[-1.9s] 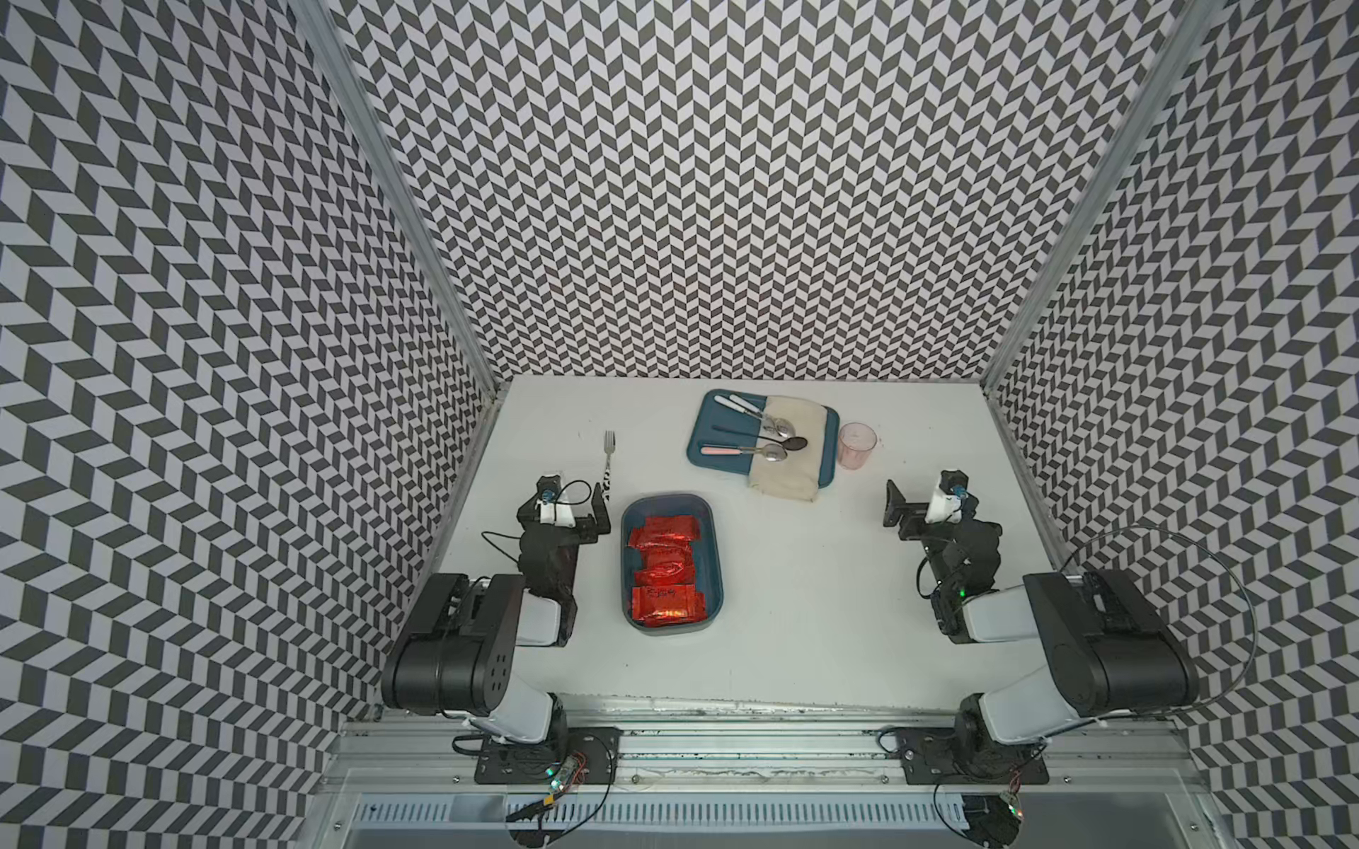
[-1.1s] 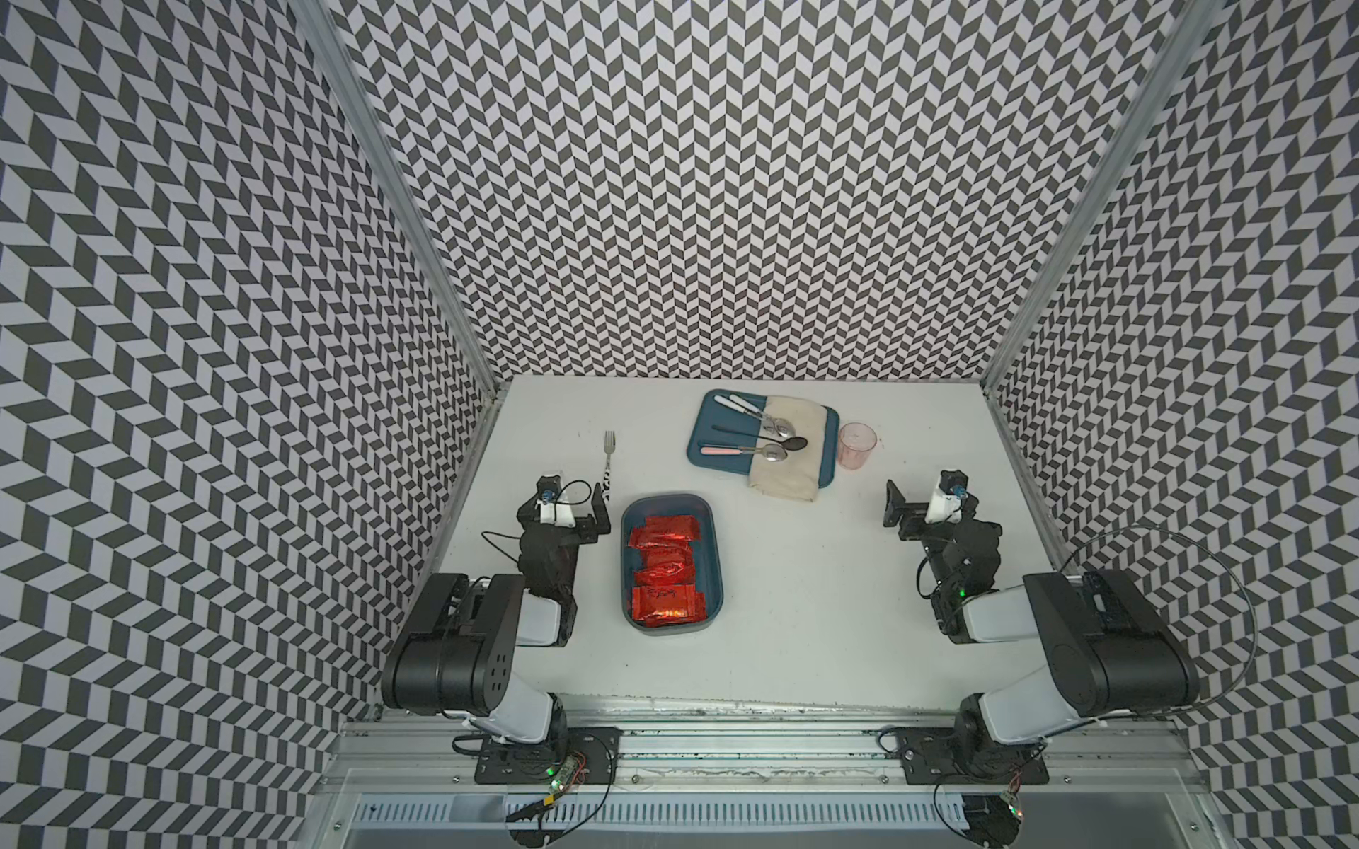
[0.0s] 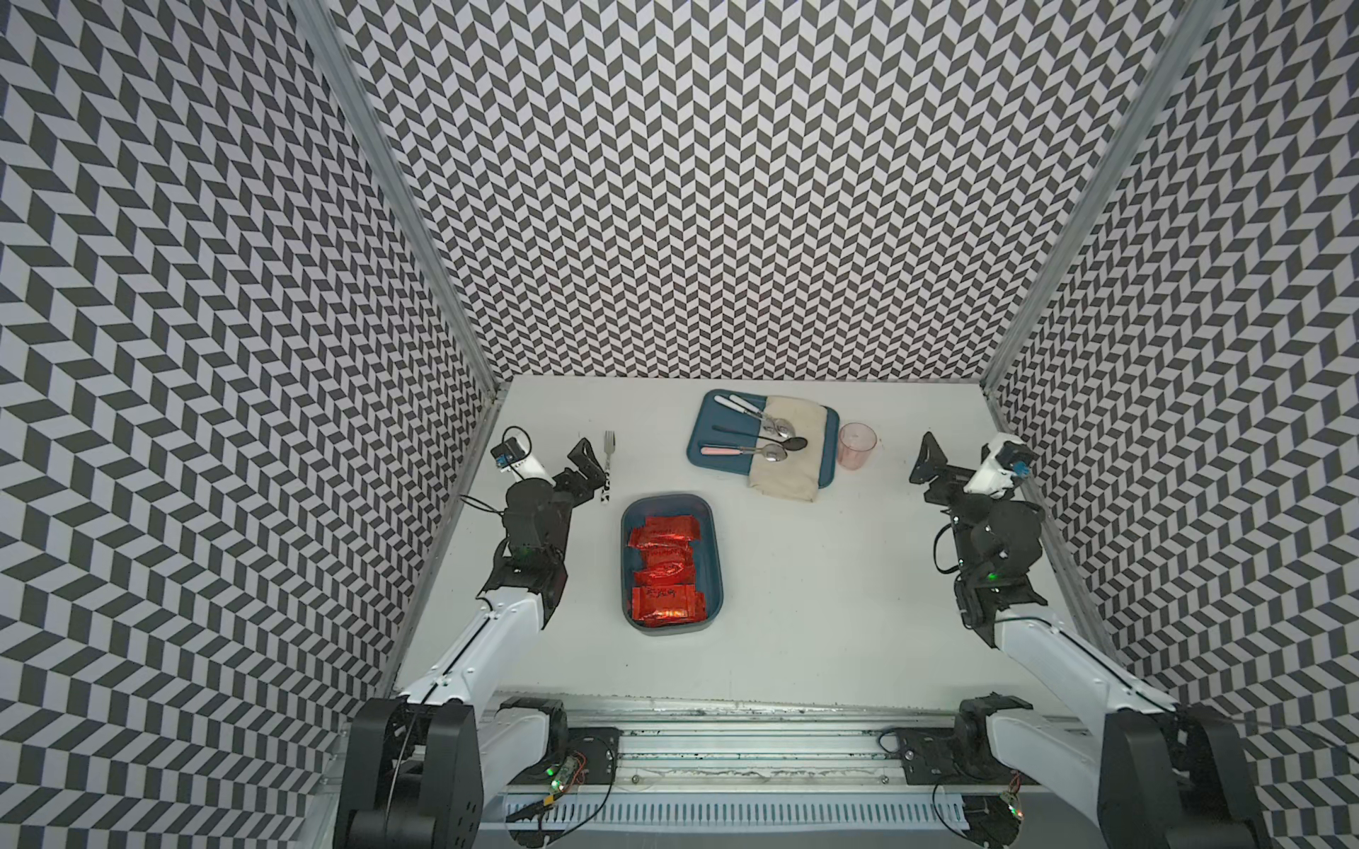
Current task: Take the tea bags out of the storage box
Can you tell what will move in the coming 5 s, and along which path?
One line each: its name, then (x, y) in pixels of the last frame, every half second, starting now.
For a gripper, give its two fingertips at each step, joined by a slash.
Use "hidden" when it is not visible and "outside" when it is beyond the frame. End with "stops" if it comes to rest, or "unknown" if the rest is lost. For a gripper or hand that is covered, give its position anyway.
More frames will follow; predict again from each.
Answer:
teal storage box: (671, 562) (671, 562) (673, 562) (677, 560) (713, 544) (755, 585) (755, 590) (751, 586) (740, 549) (730, 541) (707, 552)
red tea bag: (665, 558) (665, 558) (667, 558) (671, 556) (711, 540) (759, 581) (760, 587) (756, 584) (742, 552) (737, 550) (720, 567)
red tea bag: (660, 539) (660, 539) (663, 539) (665, 535) (712, 519) (771, 563) (773, 571) (770, 570) (762, 541) (760, 539) (741, 567)
red tea bag: (669, 529) (669, 529) (671, 529) (675, 527) (725, 513) (786, 561) (789, 571) (787, 572) (779, 548) (773, 548) (756, 567)
red tea bag: (665, 571) (665, 571) (667, 571) (671, 569) (707, 555) (747, 592) (747, 598) (744, 594) (730, 556) (724, 552) (707, 569)
red tea bag: (667, 599) (667, 599) (671, 599) (677, 597) (705, 583) (729, 615) (726, 621) (720, 615) (700, 564) (692, 556) (671, 560)
red tea bag: (667, 609) (667, 609) (671, 609) (679, 607) (705, 593) (723, 624) (720, 629) (713, 623) (691, 570) (684, 562) (663, 567)
robot's left gripper: (542, 465)/(587, 441) (583, 521)/(619, 488) (622, 617)/(662, 587) (637, 616)/(648, 610) (658, 582)/(662, 581) (689, 588)/(693, 590) (691, 594)/(695, 596) (672, 584)/(705, 597) (654, 563)/(700, 566) (660, 558)/(663, 557) (634, 554)/(638, 553)
robot's right gripper: (925, 435)/(980, 447) (885, 479)/(927, 487) (882, 485)/(924, 495) (882, 487)/(923, 499) (854, 483)/(884, 486) (766, 499)/(786, 488) (776, 534)/(796, 524) (785, 541)/(788, 539) (785, 520)/(788, 519) (785, 523)/(788, 522) (764, 497)/(791, 491)

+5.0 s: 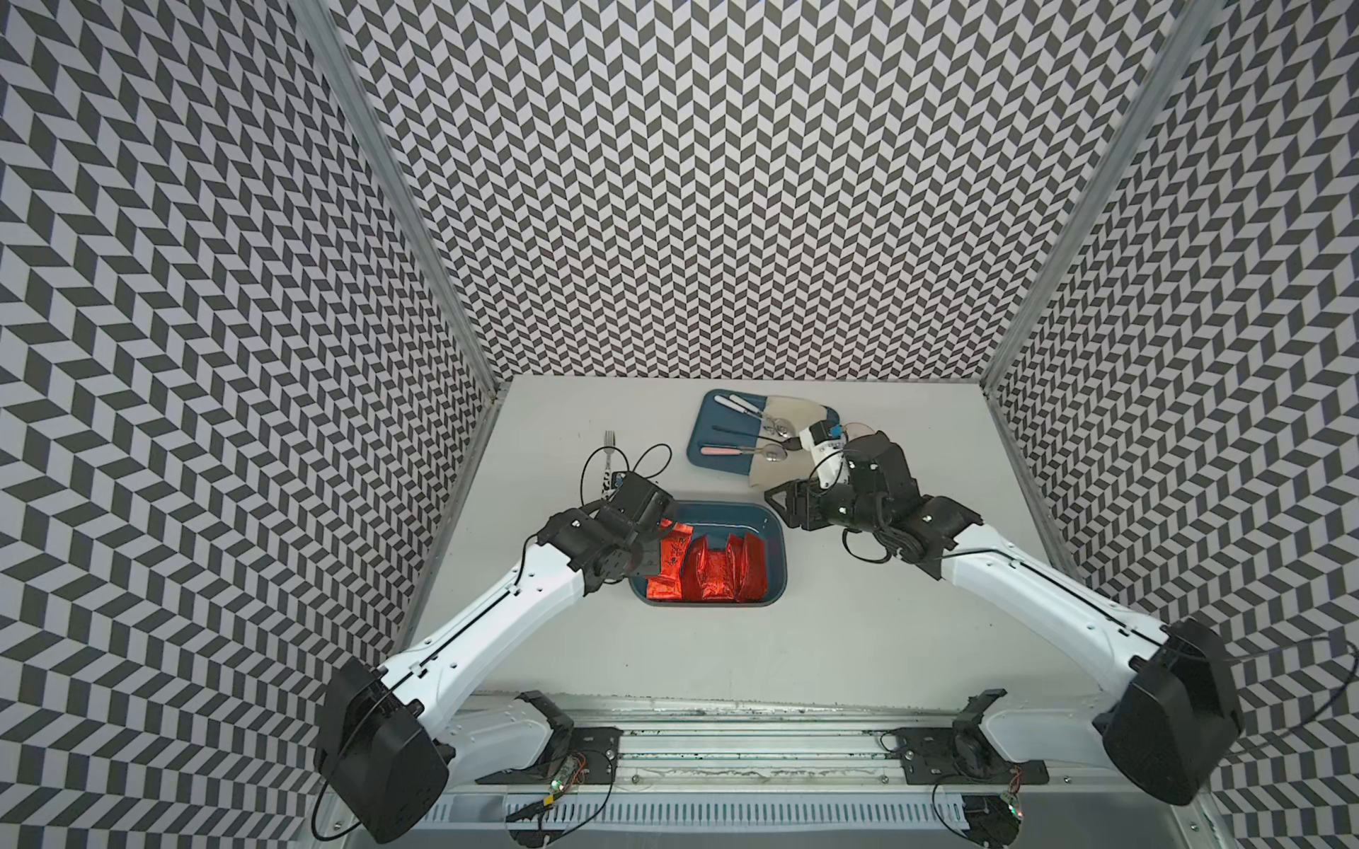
teal storage box: (707, 552) (704, 554) (703, 554) (700, 551) (685, 538) (666, 522) stops
red tea bag: (720, 567) (715, 567) (712, 567) (705, 557) (724, 551) (753, 547) stops
red tea bag: (741, 567) (738, 568) (737, 569) (734, 566) (717, 550) (696, 530) stops
red tea bag: (756, 567) (753, 568) (752, 569) (747, 566) (730, 549) (709, 528) stops
red tea bag: (707, 569) (704, 569) (703, 569) (706, 567) (695, 555) (678, 539) stops
red tea bag: (671, 560) (668, 560) (667, 560) (661, 557) (647, 545) (632, 530) stops
red tea bag: (663, 567) (657, 568) (656, 569) (651, 566) (638, 554) (622, 539) stops
robot's left gripper: (634, 554)/(638, 553) (629, 553)/(633, 553) (628, 554)/(632, 554) (626, 553)/(630, 553) (597, 538)/(601, 537) (583, 523)/(587, 522) stops
robot's right gripper: (764, 497)/(791, 491) (686, 553)/(709, 545) (685, 554)/(696, 551) (690, 544)/(693, 543) (786, 482)/(788, 482) (766, 524)/(768, 524) (757, 525)/(761, 525) (760, 523)/(772, 522) (753, 543)/(780, 543) (741, 548)/(772, 547) (747, 513)/(778, 510)

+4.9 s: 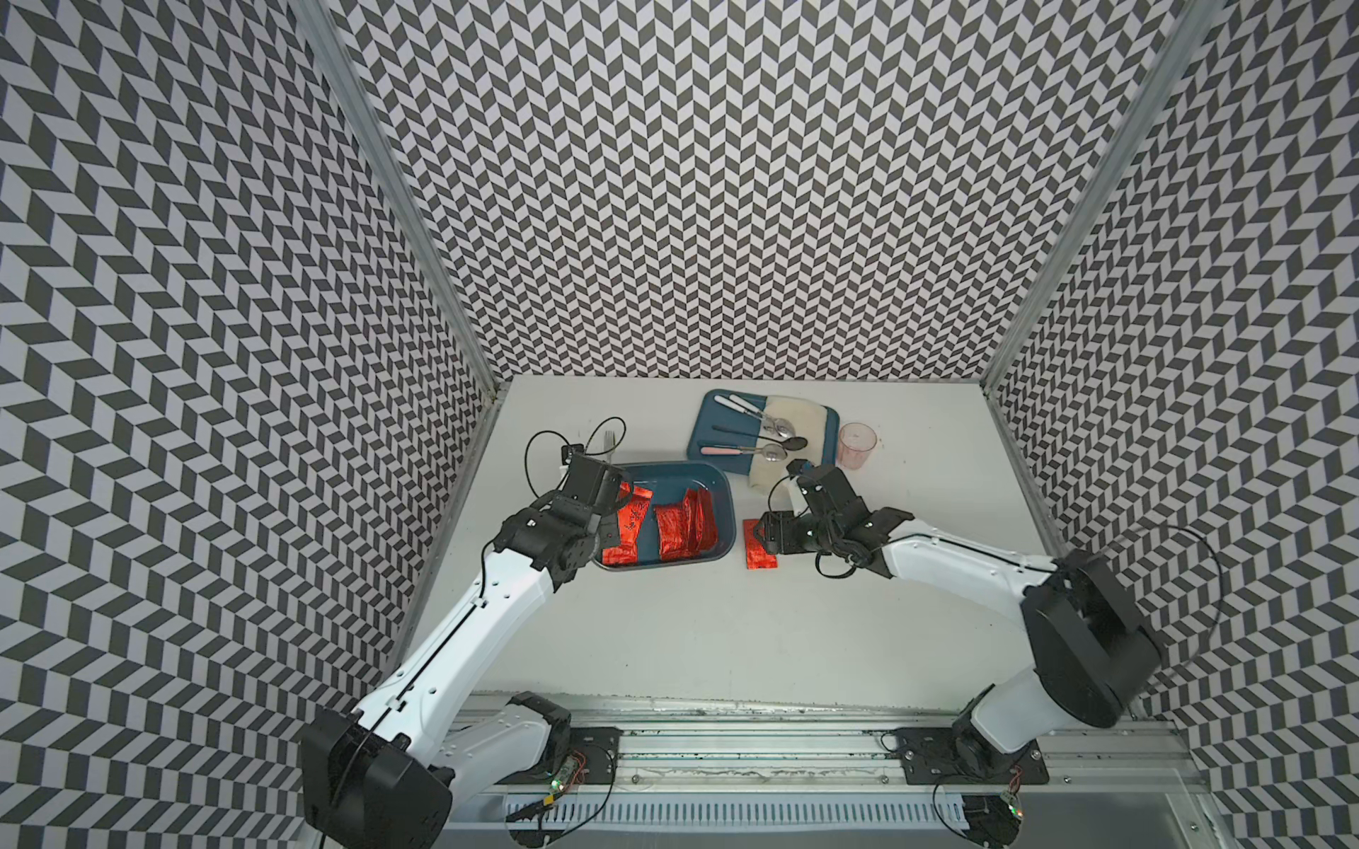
red tea bag: (692, 520) (706, 531) (713, 533) (712, 533) (711, 533) (711, 533) (717, 523) (731, 502) (772, 502) (812, 533) (812, 541)
red tea bag: (705, 518) (719, 529) (724, 532) (726, 533) (727, 533) (728, 533) (730, 533) (732, 531) (726, 525) stops
red tea bag: (631, 522) (643, 527) (647, 530) (654, 536) (656, 537) (656, 537) (658, 537) (659, 537) (653, 535) stops
robot's right gripper: (753, 532)/(785, 530) (686, 519)/(711, 511) (695, 522)/(710, 518) (697, 520)/(720, 515) (697, 512)/(719, 506) (694, 520)/(716, 516) (708, 517)/(716, 516) (714, 512)/(715, 512) (806, 475)/(807, 475) (803, 526)/(804, 526) (800, 537)/(801, 537)

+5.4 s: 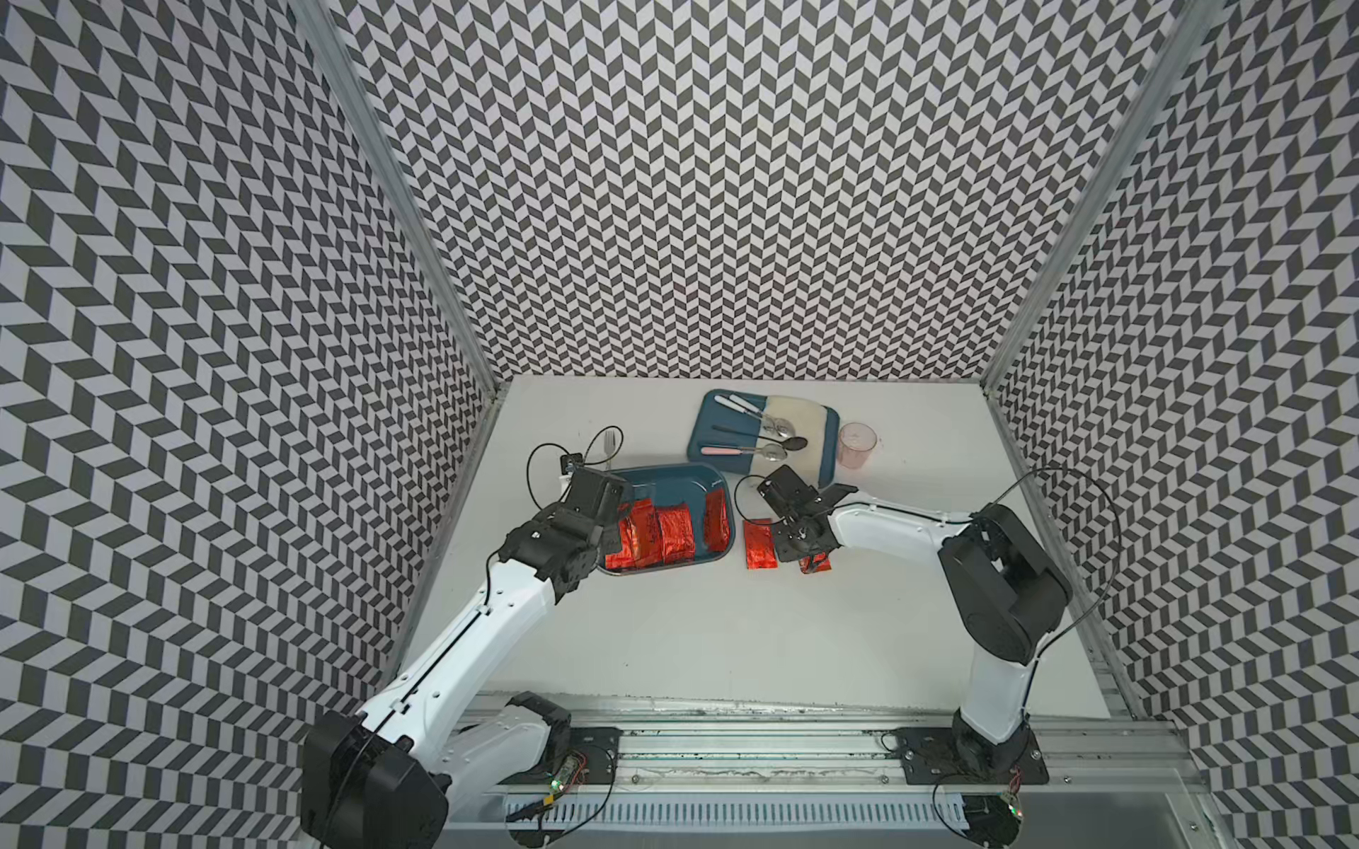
red tea bag: (718, 520) (718, 520) (719, 522) (720, 522) (718, 524) (716, 526) (738, 500) (803, 495) (845, 514) (850, 524) (856, 536)
robot's right gripper: (792, 543)/(800, 541) (782, 530)/(796, 527) (740, 511)/(757, 505) (711, 526)/(726, 522) (714, 530)/(729, 526) (717, 534)/(724, 533) (723, 520)/(724, 520) (831, 502)/(832, 502) (852, 519)/(853, 519) (862, 528)/(863, 528) (868, 540)/(869, 540)

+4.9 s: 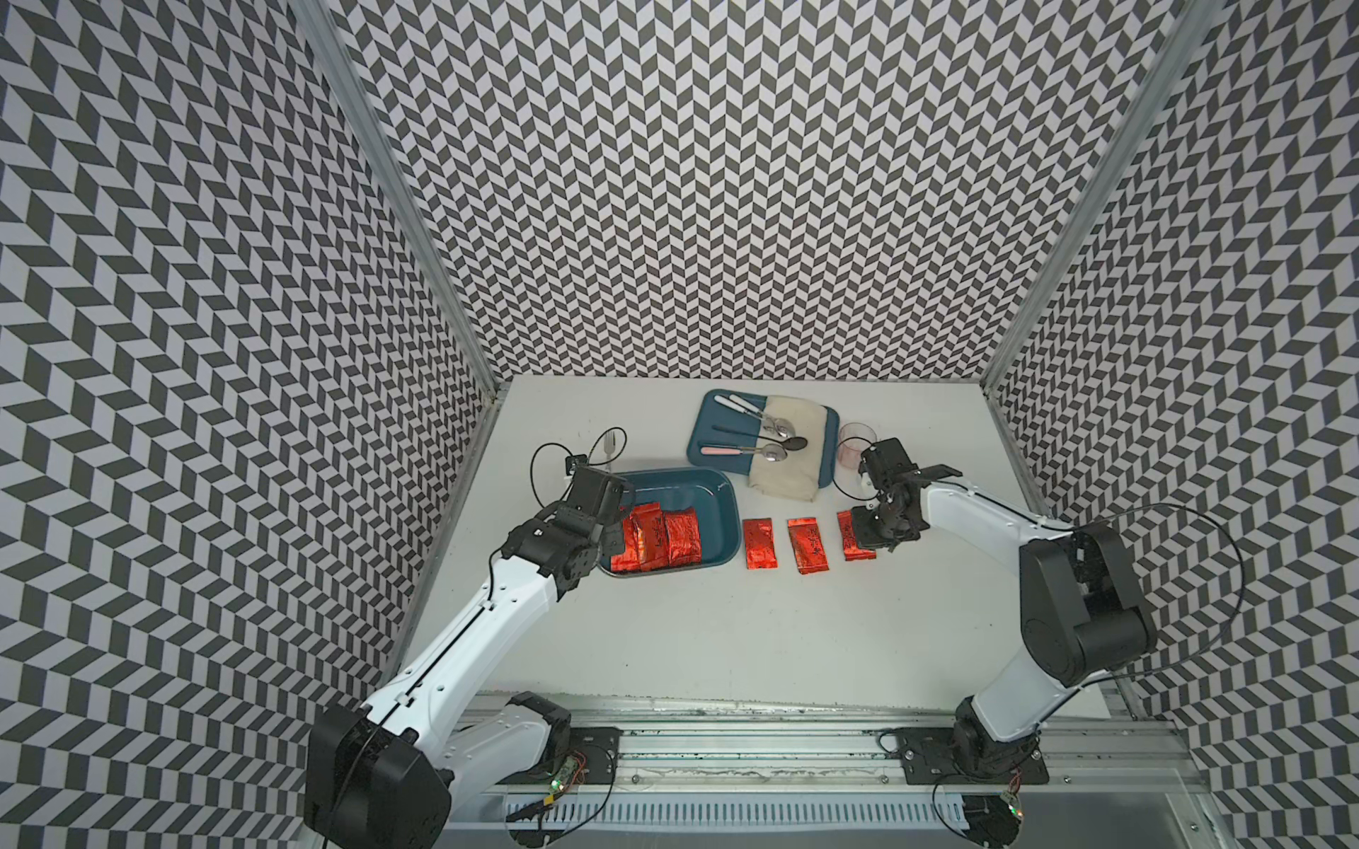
red tea bag: (682, 535) (682, 535) (682, 535) (682, 535) (682, 535) (683, 535) (684, 535) (684, 529) (686, 518) (754, 533) (770, 563)
robot's right gripper: (867, 538)/(868, 538) (870, 544)/(871, 544) (868, 544)/(874, 544) (862, 531)/(874, 530) (693, 533)/(705, 528) (673, 532)/(695, 524) (682, 528)/(703, 521) (685, 531)/(691, 529) (692, 517)/(693, 517) (771, 502)/(772, 502) (785, 615)/(786, 615)

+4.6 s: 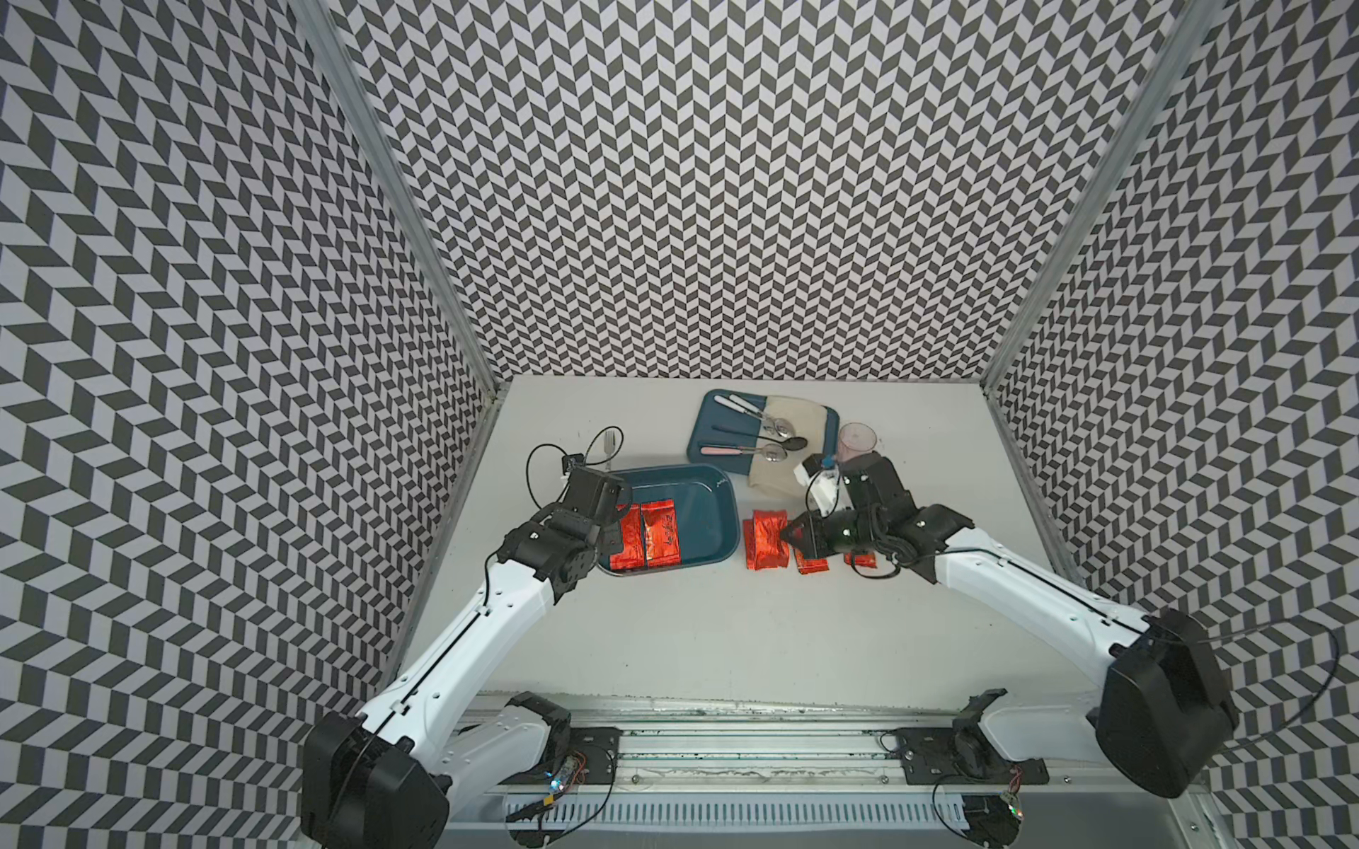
red tea bag: (771, 537) (770, 570) (769, 602) (769, 616) stops
red tea bag: (660, 533) (660, 533) (660, 533) (661, 533) (663, 534) (660, 534) (649, 533) (651, 516) (717, 527) (802, 558) (810, 582)
robot's right gripper: (780, 535)/(781, 535) (782, 613)/(782, 613) (776, 610)/(780, 609) (766, 572)/(775, 571) (672, 536)/(686, 532) (664, 545)/(678, 542) (659, 539)/(664, 538) (664, 528)/(665, 528) (723, 507)/(723, 507) (817, 579)/(818, 579) (823, 587)/(823, 587)

